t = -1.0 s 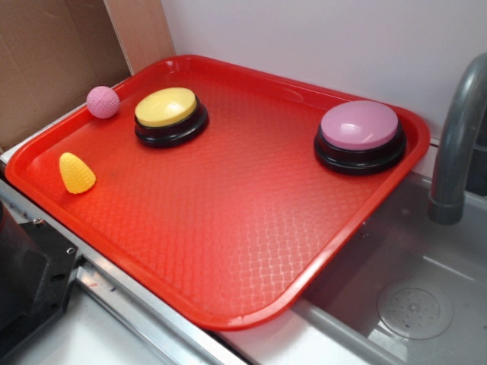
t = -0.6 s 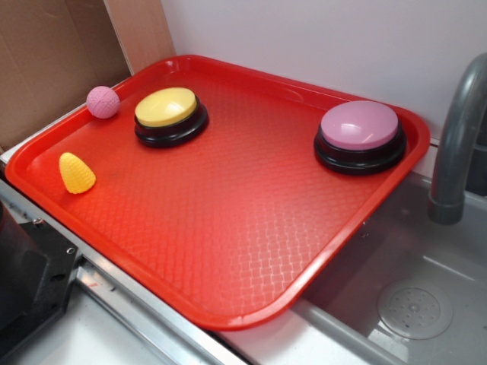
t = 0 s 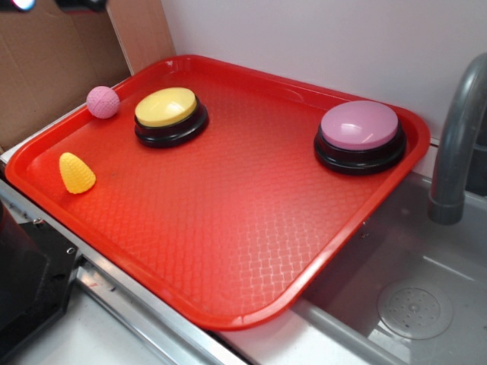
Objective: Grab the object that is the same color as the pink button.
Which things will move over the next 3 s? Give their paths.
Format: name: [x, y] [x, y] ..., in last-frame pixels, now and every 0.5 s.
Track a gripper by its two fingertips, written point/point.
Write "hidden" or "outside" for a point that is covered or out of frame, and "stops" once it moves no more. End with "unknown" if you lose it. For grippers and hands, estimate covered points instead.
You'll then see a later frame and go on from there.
pink ball: [103, 103] [103, 103] [103, 103] [104, 102] [112, 99] [117, 80] [118, 52]
robot's right gripper: [38, 13]/[95, 15] [60, 49]/[122, 42] [59, 79]/[113, 68] [87, 112]/[132, 97] [95, 115]/[134, 101] [100, 112]/[129, 104] [106, 62]/[142, 60]

